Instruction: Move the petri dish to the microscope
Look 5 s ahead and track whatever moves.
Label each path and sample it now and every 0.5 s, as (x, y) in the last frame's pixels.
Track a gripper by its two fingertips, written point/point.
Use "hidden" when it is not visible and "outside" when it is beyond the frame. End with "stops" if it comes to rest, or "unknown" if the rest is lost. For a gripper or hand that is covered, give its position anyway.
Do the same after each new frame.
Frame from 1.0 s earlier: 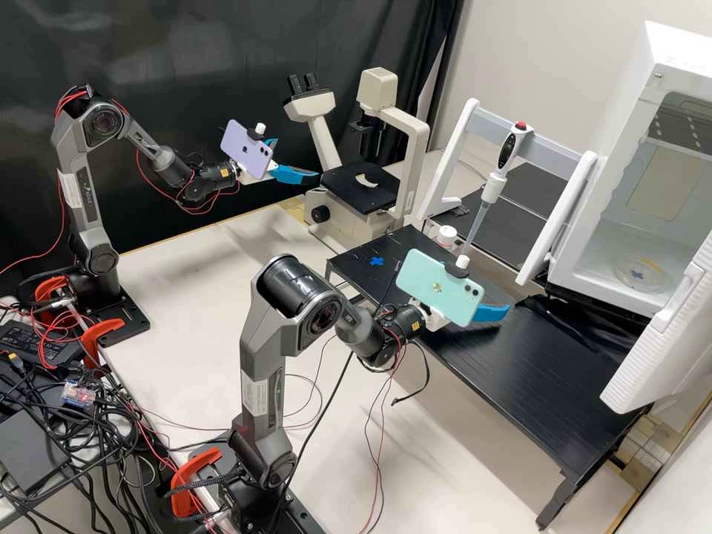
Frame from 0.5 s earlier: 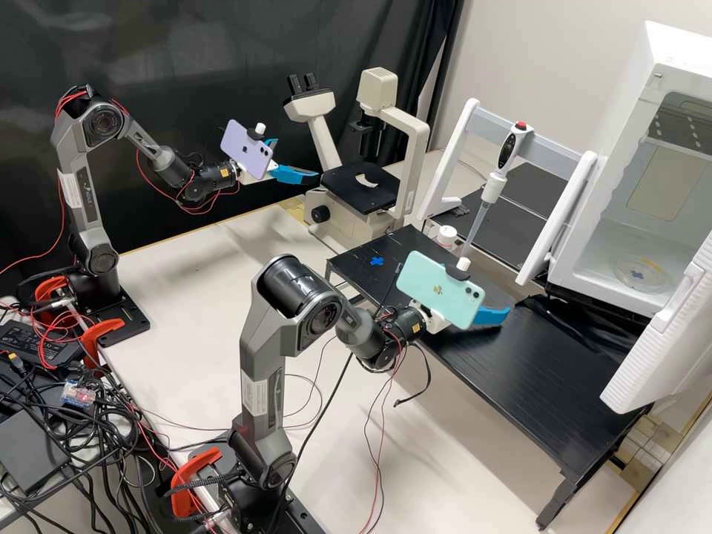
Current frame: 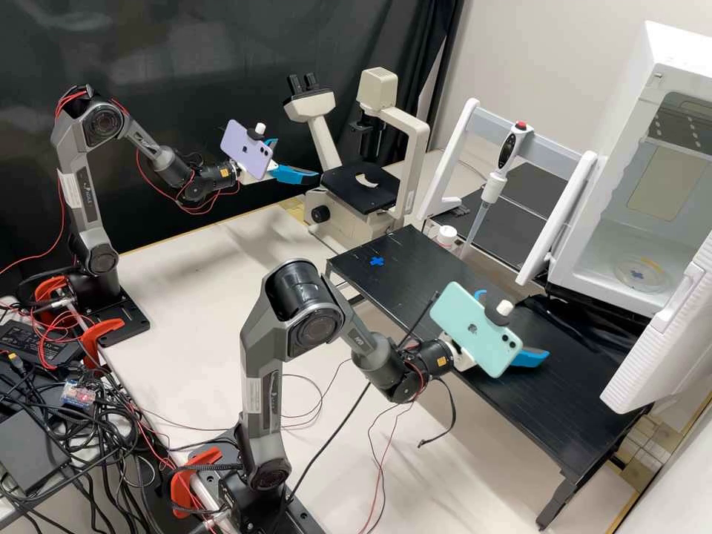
clear petri dish: (642, 274) (642, 274) (642, 274) (642, 274) (642, 274) (642, 274) (642, 274) (642, 273) (640, 275) (628, 284) (596, 288)
robot's right gripper: (545, 357)/(489, 298) (623, 358)/(567, 289) (677, 321)/(617, 254) (677, 295)/(616, 236) (676, 303)/(611, 253) (664, 286)/(620, 254) (661, 288)/(617, 256) (661, 289)/(618, 257) (661, 292)/(618, 259) (657, 307)/(613, 270) (631, 320)/(587, 280)

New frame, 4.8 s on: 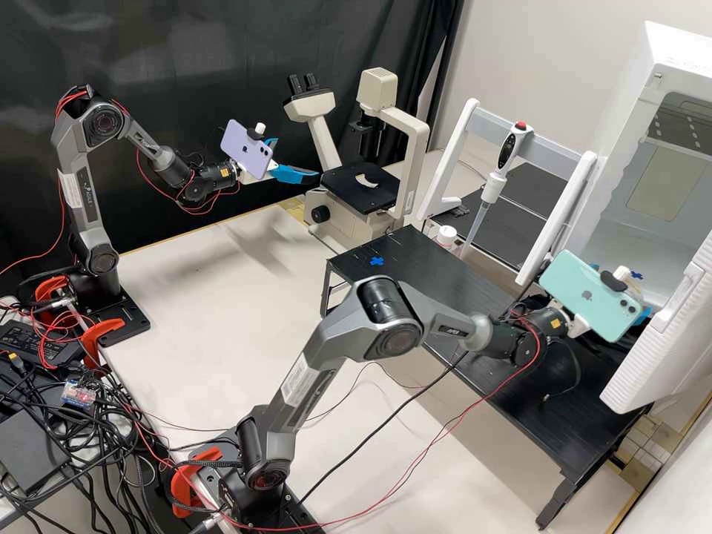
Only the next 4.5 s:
clear petri dish: (615, 291) (567, 284) (453, 220) (394, 195) (356, 176) (350, 171) hidden (367, 175) stops
robot's right gripper: (646, 312)/(602, 273) (595, 304)/(550, 263) (481, 230)/(431, 205) (409, 183)/(358, 172) (376, 173)/(330, 167) (375, 182)/(333, 173) (385, 184)/(347, 173) (395, 190)/(340, 173) (398, 194)/(343, 179) (386, 198)/(327, 183)

